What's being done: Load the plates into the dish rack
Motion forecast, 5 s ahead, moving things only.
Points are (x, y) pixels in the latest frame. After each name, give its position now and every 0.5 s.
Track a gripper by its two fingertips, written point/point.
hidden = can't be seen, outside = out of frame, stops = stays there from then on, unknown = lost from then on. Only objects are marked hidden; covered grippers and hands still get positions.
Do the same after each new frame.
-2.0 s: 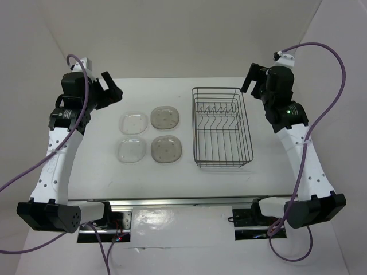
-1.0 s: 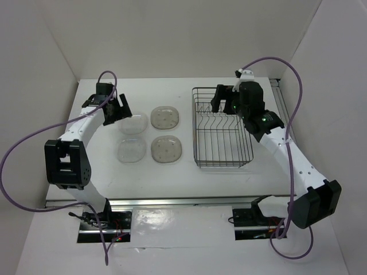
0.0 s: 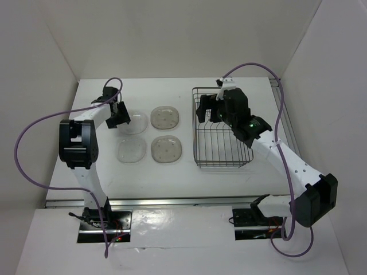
clear glass plate: (133, 123) (133, 121) (132, 118) (138, 94) (161, 100) (168, 102) (178, 99) (214, 92) hidden hidden hidden
robot's left gripper: (116, 127)/(127, 123) (119, 128)/(124, 126) (119, 122)/(119, 122) (121, 96)/(121, 96) (147, 100)/(147, 100) (151, 103)/(151, 103) (140, 103)/(156, 102) (121, 106)/(139, 100) (118, 109)/(137, 102) stops
robot's right gripper: (197, 111)/(216, 108) (196, 112)/(216, 109) (196, 111)/(216, 108) (185, 112)/(200, 105) (174, 103)/(185, 97) (178, 98)/(183, 96) (191, 90)/(191, 90) (232, 88)/(232, 88) (225, 102)/(225, 102) (220, 103)/(220, 103) (209, 104)/(222, 103)

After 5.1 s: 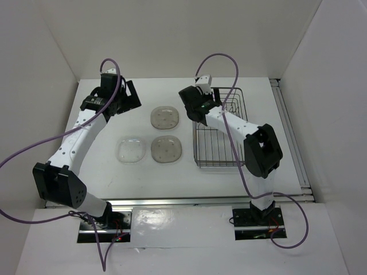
smoky brown glass plate: (165, 117) (165, 117) (165, 117) (164, 117) (161, 116) (162, 108) (165, 95) (170, 98) (188, 88) (224, 91) (223, 103)
robot's left gripper: (120, 109)/(138, 102) (136, 118)/(153, 113) (140, 118)/(155, 115) (142, 123)/(154, 121) (150, 118)/(150, 118) (139, 103)/(139, 103) (149, 95)/(149, 95) (155, 97)/(155, 97) (138, 97)/(157, 94) (135, 101)/(154, 98) (131, 101)/(150, 97)
robot's right gripper: (208, 104)/(222, 103) (203, 95)/(223, 95) (197, 97)/(218, 96) (198, 98)/(220, 98) (200, 99)/(222, 98) (189, 99)/(207, 96) (177, 99)/(190, 95) (182, 94)/(182, 94) (204, 85)/(205, 85) (246, 89)/(246, 89) (239, 98)/(239, 98)

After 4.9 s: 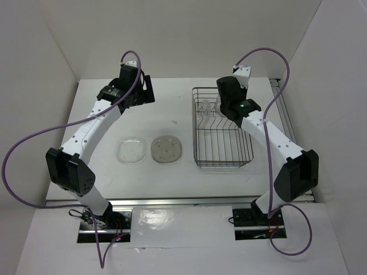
smoky brown glass plate: (223, 103) (219, 105) (214, 107) (210, 112) stops
clear glass plate: (131, 150) (131, 150) (131, 150) (131, 150) (131, 150) (131, 150) (131, 150) (130, 150) (129, 150) (128, 146) (137, 137)
robot's left gripper: (131, 101)/(151, 97) (128, 100)/(147, 96) (127, 100)/(146, 96) (127, 100)/(146, 96) (121, 112)/(139, 107) (103, 153)/(121, 146) (108, 164)/(124, 155) (113, 164)/(122, 158) (114, 158)/(114, 158) (112, 150)/(112, 150) (120, 139)/(121, 139)
robot's right gripper: (240, 97)/(240, 98) (233, 101)/(233, 101) (226, 101)/(226, 101) (215, 101)/(227, 100) (213, 94)/(232, 94) (200, 100)/(221, 98) (195, 104)/(215, 100) (193, 105)/(213, 101) (193, 105)/(214, 100) (183, 109)/(202, 101) (168, 118)/(180, 109)

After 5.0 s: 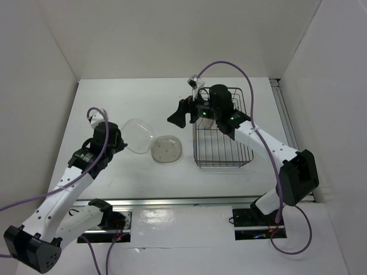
clear glass plate: (138, 136) (151, 131) (160, 125) (200, 83) hidden (221, 108) (219, 110) (218, 113) stops
robot's left gripper: (121, 139)/(122, 139) (133, 131)/(133, 131) (131, 133)/(140, 132) (124, 135)/(142, 130) (126, 137)/(143, 131) (125, 139)/(142, 132) (124, 139)/(142, 132) (124, 140)/(141, 133) (129, 155)/(146, 147) (141, 154)/(156, 149) (148, 150)/(151, 149)
robot's right gripper: (168, 118)/(179, 109) (161, 126)/(170, 115) (162, 126)/(162, 126) (227, 82)/(227, 83) (248, 96)/(248, 96) (231, 105)/(231, 105) (229, 107)/(230, 107) (218, 108)/(234, 108) (217, 98)/(238, 99) (220, 95)/(242, 97) (216, 96)/(239, 97)

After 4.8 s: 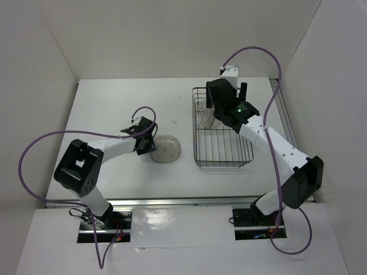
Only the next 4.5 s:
smoky brown glass plate: (165, 149) (166, 143) (160, 131) (165, 134) (166, 132) (219, 96) (238, 98) (235, 108) (230, 112) (228, 114)
robot's left gripper: (145, 152)/(153, 149) (152, 145)/(152, 145) (141, 131)/(141, 131) (149, 134)/(149, 134) (146, 133)/(153, 133) (138, 136)/(154, 132) (142, 138)/(158, 134) stops
robot's right gripper: (216, 98)/(238, 99) (213, 96)/(236, 96) (183, 107)/(200, 100) (172, 123)/(184, 115) (175, 124)/(175, 124) (229, 81)/(230, 81) (254, 92)/(254, 92) (248, 103)/(249, 103) (234, 106)/(249, 107) (234, 100)/(254, 101)

